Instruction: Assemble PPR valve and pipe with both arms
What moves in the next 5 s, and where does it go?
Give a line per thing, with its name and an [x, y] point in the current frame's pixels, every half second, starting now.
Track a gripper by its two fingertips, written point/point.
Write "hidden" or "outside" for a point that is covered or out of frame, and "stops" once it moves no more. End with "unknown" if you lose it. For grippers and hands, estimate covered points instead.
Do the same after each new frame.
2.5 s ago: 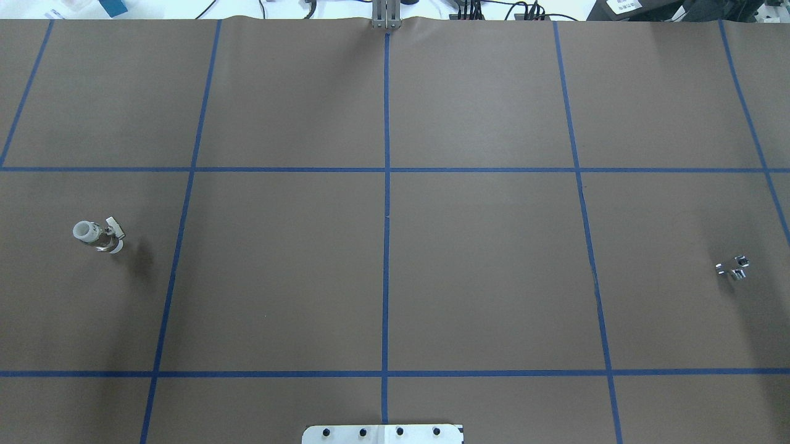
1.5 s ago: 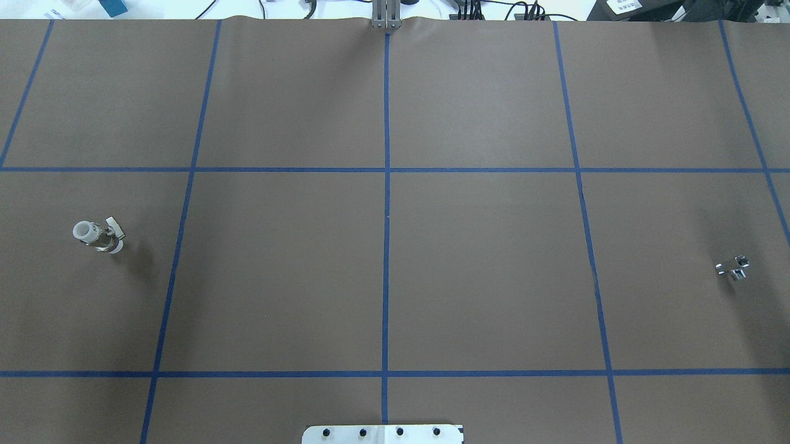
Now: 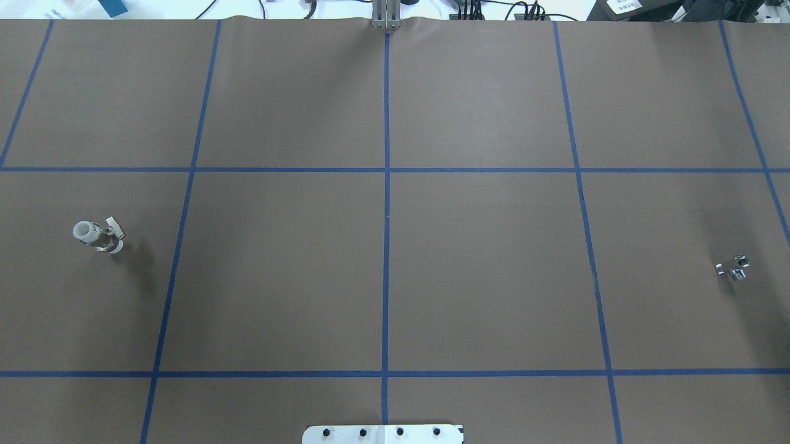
white PPR valve: [99, 236] [99, 236] [99, 236] [99, 236] [99, 236] [106, 232] [152, 207] [244, 202] [350, 204] [390, 203] [388, 204]
robot's left gripper: outside [39, 198]/[79, 209] [69, 222]/[110, 234] [74, 231]/[114, 244] [84, 235]/[112, 244] [94, 234]/[113, 240] [139, 209]/[160, 212] [236, 210]/[259, 210] [346, 212]/[369, 208] [381, 206]/[403, 202] [379, 208]/[400, 205]

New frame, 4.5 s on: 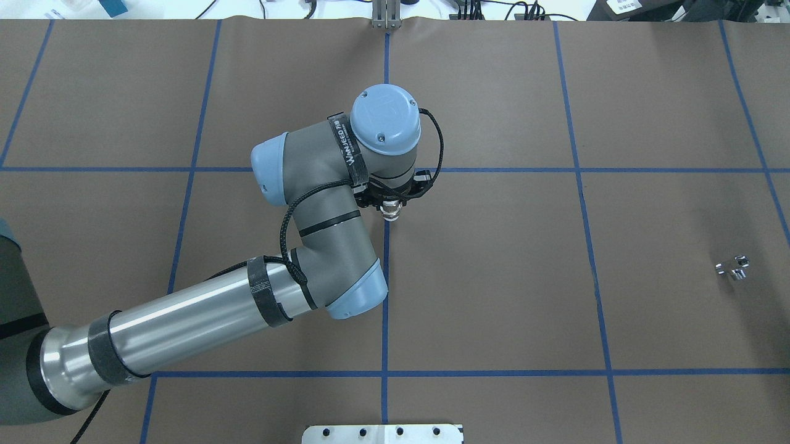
robot's left gripper: [381, 206]/[403, 202] [378, 208]/[400, 205] [376, 210]/[405, 207] [371, 208]/[418, 204] [331, 194]/[383, 196] [186, 145]/[239, 164] outside/[28, 122] outside outside stops
robot's right gripper: outside outside outside outside outside outside outside [789, 191]/outside [760, 222]/outside [730, 246]/[775, 237] [720, 262]/[761, 252]

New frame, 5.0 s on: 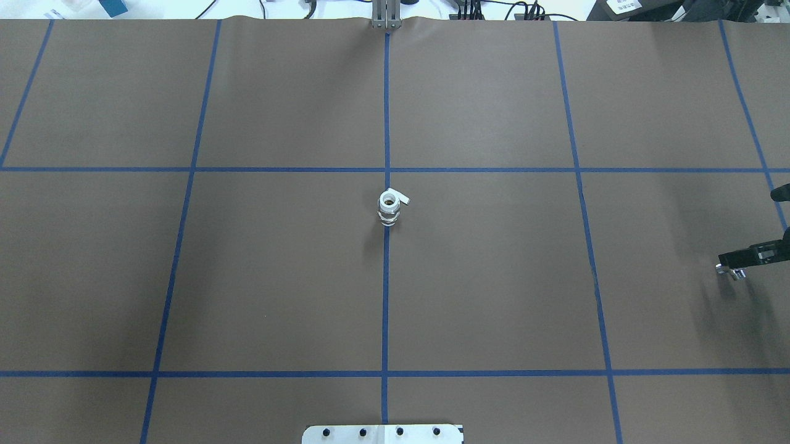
chrome pipe fitting: [733, 268] [733, 268] [725, 262] [703, 248] [669, 210] [592, 175] [490, 159] [421, 165] [393, 181] [389, 193] [389, 196]
robot's right gripper: [720, 260]/[761, 251] [717, 266]/[749, 258] [720, 263]/[732, 259] [700, 249]/[711, 246] [661, 202]/[674, 199] [582, 155]/[597, 155] [474, 147]/[490, 150] [410, 150]/[424, 157] [386, 168]/[399, 177] [386, 179]/[398, 187] [385, 179]/[398, 187]

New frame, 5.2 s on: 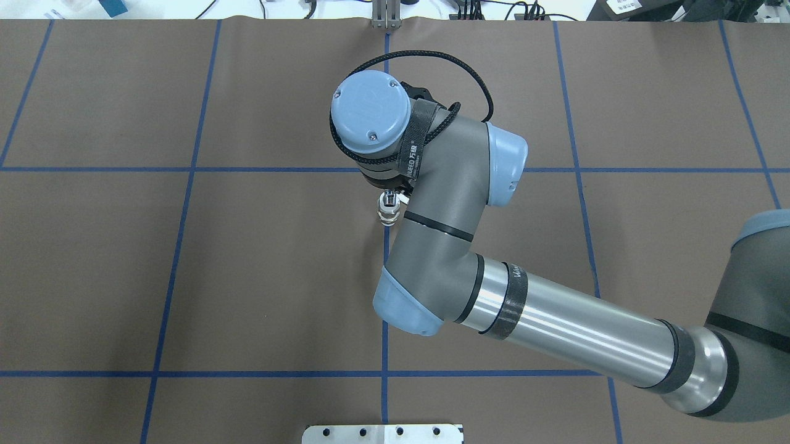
robot's right gripper: [386, 180]/[398, 188] [386, 183]/[398, 190] [385, 183]/[398, 191] [377, 179]/[408, 195] [373, 157]/[420, 178] [450, 107]/[502, 120] [598, 100]/[651, 97] [716, 137]/[764, 127] outside outside outside

